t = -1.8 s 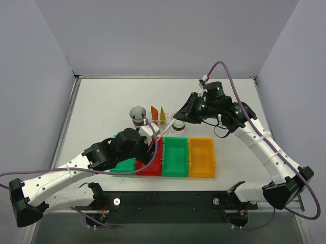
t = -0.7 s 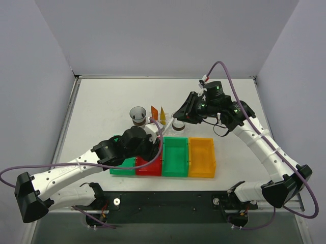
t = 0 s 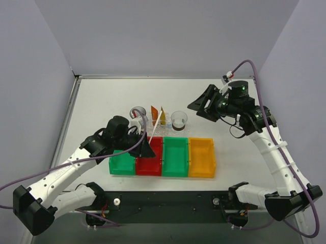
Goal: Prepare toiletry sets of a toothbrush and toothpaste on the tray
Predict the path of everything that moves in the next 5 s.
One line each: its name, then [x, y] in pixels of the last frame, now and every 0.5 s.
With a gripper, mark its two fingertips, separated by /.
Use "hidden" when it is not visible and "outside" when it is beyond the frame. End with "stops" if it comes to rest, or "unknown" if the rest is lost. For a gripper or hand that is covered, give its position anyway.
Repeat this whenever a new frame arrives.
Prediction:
white toothbrush: [154, 129] [150, 134] [159, 129] [160, 130] [158, 130] [157, 131] [161, 133] [164, 135] [163, 134] [161, 133] [157, 132]
robot's left gripper: [152, 154]/[155, 155] [154, 158]/[156, 157] [158, 154]/[159, 151] [157, 156]/[156, 154] [156, 157]/[156, 154] [157, 156]/[157, 153] [155, 154]/[156, 150] [152, 152]/[156, 149] [150, 149]/[157, 150] [150, 148]/[156, 150] [153, 149]/[155, 150]
robot's right gripper: [188, 107]/[196, 113] [189, 114]/[196, 120] [178, 111]/[184, 115] [165, 112]/[168, 115] [161, 112]/[162, 114] [160, 112]/[161, 113] [165, 114]/[167, 115] [168, 118]/[170, 119] stops

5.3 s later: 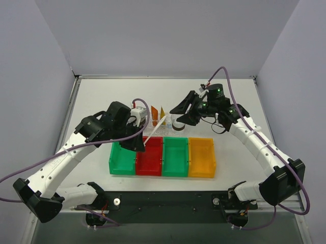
white toothbrush: [154, 131] [148, 130] [145, 129] [145, 127] [146, 126] [146, 127] [146, 129] stops
robot's left gripper: [142, 149]/[145, 150] [130, 149]/[132, 150] [131, 142]/[134, 143] [133, 138]/[135, 139] [133, 138]/[136, 139] [134, 139]/[137, 140] [135, 142]/[137, 143] [135, 142]/[138, 143] [134, 144]/[137, 145] [135, 143]/[138, 144] [137, 141]/[139, 142]
robot's right gripper: [171, 112]/[177, 119] [190, 105]/[197, 112] [196, 98]/[204, 104] [199, 91]/[207, 98] [201, 91]/[209, 98] [203, 92]/[210, 99] [203, 94]/[210, 101] [204, 95]/[211, 102] stops

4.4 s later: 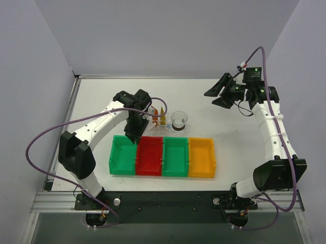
robot's left gripper: [135, 143]/[138, 144] [137, 141]/[139, 142] [138, 140]/[141, 141] [140, 139]/[142, 140] [141, 138]/[143, 139] [138, 135]/[147, 138] [137, 128]/[149, 132] [125, 120]/[140, 123] [101, 114]/[117, 112] [95, 111]/[113, 108] [91, 109]/[109, 106]
robot's right gripper: [205, 95]/[212, 102] [206, 94]/[213, 101] [206, 95]/[213, 102] [206, 94]/[213, 101] [206, 94]/[213, 102] [206, 94]/[213, 101] [206, 94]/[213, 101] [219, 93]/[227, 100] [233, 102]/[244, 108] [240, 118]/[253, 123] [240, 119]/[252, 124]

